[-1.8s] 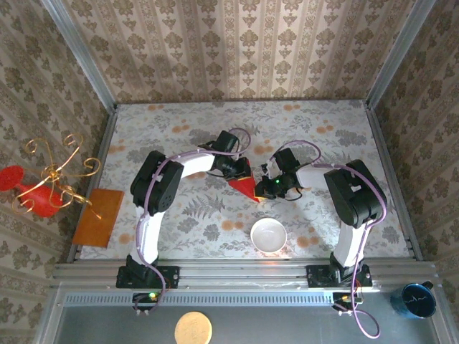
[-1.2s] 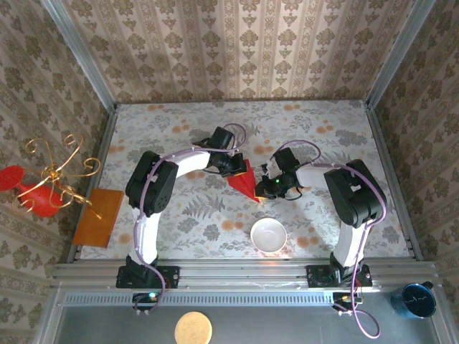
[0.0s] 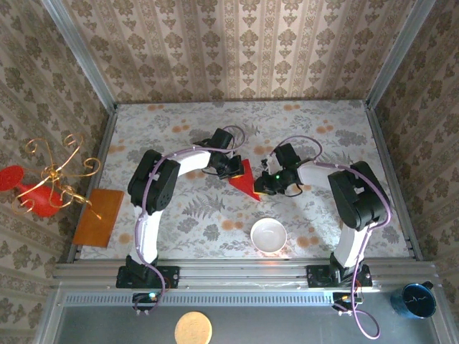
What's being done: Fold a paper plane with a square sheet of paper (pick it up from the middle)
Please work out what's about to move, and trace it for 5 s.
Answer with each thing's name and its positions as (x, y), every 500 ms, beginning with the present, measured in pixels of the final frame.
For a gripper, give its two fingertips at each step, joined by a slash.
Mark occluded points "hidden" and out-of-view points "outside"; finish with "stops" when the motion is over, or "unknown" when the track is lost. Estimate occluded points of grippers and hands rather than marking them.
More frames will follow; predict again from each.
robot's left gripper: (242, 174)/(242, 174) (242, 174)/(243, 174) (242, 175)/(242, 174) (241, 175)/(242, 175) (242, 175)/(242, 175) (242, 175)/(242, 175) (245, 174)/(246, 174) (248, 179)/(248, 179) (242, 177)/(242, 177) (222, 159)/(222, 159) (242, 161)/(242, 161)
robot's right gripper: (254, 190)/(256, 191) (247, 182)/(247, 182) (249, 188)/(250, 188) (257, 200)/(257, 200) (260, 197)/(261, 198) (254, 187)/(254, 188) (255, 190)/(256, 190) stops

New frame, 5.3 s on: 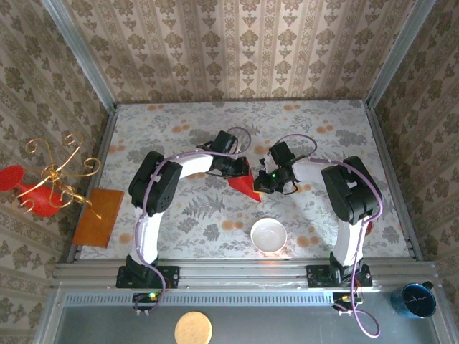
red folded paper: (241, 178) (241, 178) (241, 178) (240, 177) (240, 177) (240, 176) (240, 176) (240, 176) (239, 174) (236, 160) (234, 150)
robot's left gripper: (247, 173)/(248, 173) (233, 164)/(233, 164) (229, 158)/(229, 158) (242, 172)/(242, 172) (240, 171)/(240, 171) (240, 171)/(240, 171) (240, 170)/(243, 169) (223, 162)/(232, 157) (221, 168)/(231, 161) (227, 158)/(236, 152) (236, 153)/(244, 148)
robot's right gripper: (256, 191)/(257, 191) (256, 191)/(257, 191) (256, 190)/(256, 190) (255, 189)/(255, 189) (251, 187)/(252, 188) (256, 197)/(257, 197) (262, 192)/(266, 193) (249, 171)/(255, 173) (246, 168)/(247, 168) (243, 149)/(243, 149) (243, 139)/(243, 139)

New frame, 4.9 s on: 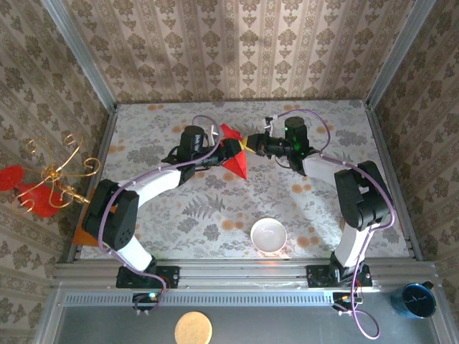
red folded paper: (234, 150) (235, 146) (237, 142) (237, 142) (231, 141) (232, 146) (235, 155) (236, 161) (236, 165) stops
robot's left gripper: (234, 153)/(243, 147) (239, 152)/(243, 150) (241, 148)/(242, 147) (238, 153)/(239, 153) (230, 149)/(232, 150) (225, 159)/(226, 160) (226, 164)/(228, 167) (234, 169)/(241, 173) (222, 165)/(235, 165) (221, 169)/(233, 167) (224, 165)/(235, 163)
robot's right gripper: (242, 141)/(242, 142) (245, 135)/(245, 135) (245, 135)/(246, 137) (262, 131)/(266, 136) (283, 142)/(294, 148) (301, 147)/(313, 155) (299, 150)/(310, 158) (298, 151)/(308, 159) (290, 152)/(301, 160) (273, 158)/(283, 165) (264, 164)/(274, 171)

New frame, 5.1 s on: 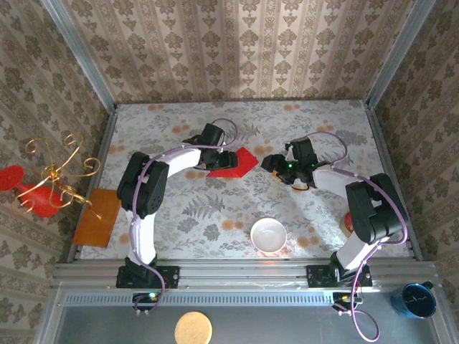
red folded paper: (236, 166) (245, 173) (251, 175) (254, 176) (254, 175) (253, 173) (253, 173) (254, 170) (258, 168) (260, 168) (263, 168)
robot's left gripper: (224, 166)/(235, 164) (234, 175)/(244, 174) (243, 181)/(249, 178) (243, 180)/(248, 176) (242, 180)/(248, 175) (242, 180)/(248, 175) (242, 180)/(247, 175) (237, 172)/(247, 170) (243, 171)/(255, 178) (252, 174)/(260, 184) (254, 177)/(259, 184)
robot's right gripper: (263, 165)/(274, 172) (264, 173)/(274, 181) (265, 181)/(271, 188) (261, 181)/(267, 188) (259, 179)/(263, 185) (258, 174)/(261, 178) (260, 176)/(260, 177) (263, 172)/(263, 172) (266, 169)/(266, 170) stops

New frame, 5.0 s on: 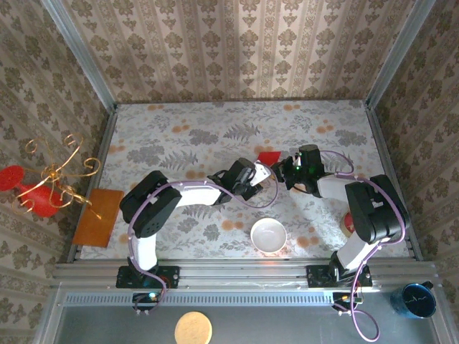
red folded paper: (263, 168) (265, 170) (269, 173) (270, 175) (261, 171) (258, 173) (257, 176) stops
robot's left gripper: (253, 177)/(259, 184) (254, 178)/(257, 181) (256, 183)/(257, 185) (258, 185)/(259, 187) (251, 183)/(252, 183) (250, 188)/(251, 188) (252, 185)/(253, 185) (253, 188)/(254, 188) (256, 188)/(256, 188) (254, 192)/(254, 191) (254, 192)/(255, 191)
robot's right gripper: (269, 169)/(269, 170) (268, 166)/(270, 173) (282, 159)/(289, 173) (288, 164)/(296, 177) (289, 166)/(299, 177) (270, 173)/(281, 180) (260, 176)/(271, 180) stops

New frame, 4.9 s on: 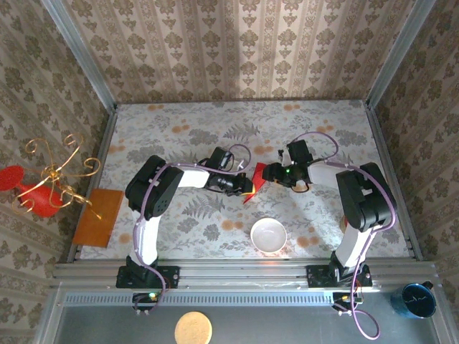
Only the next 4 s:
robot's left gripper: (254, 192)/(255, 191) (254, 192)/(255, 191) (252, 191)/(255, 190) (248, 191)/(253, 190) (245, 196)/(252, 196) (247, 197)/(250, 197) stops
robot's right gripper: (264, 176)/(274, 180) (262, 177)/(275, 180) (261, 177)/(275, 180) (261, 177)/(275, 180) (262, 177)/(275, 180) (262, 178)/(275, 180) (262, 178)/(275, 181) (265, 177)/(278, 181) (256, 178)/(260, 179)

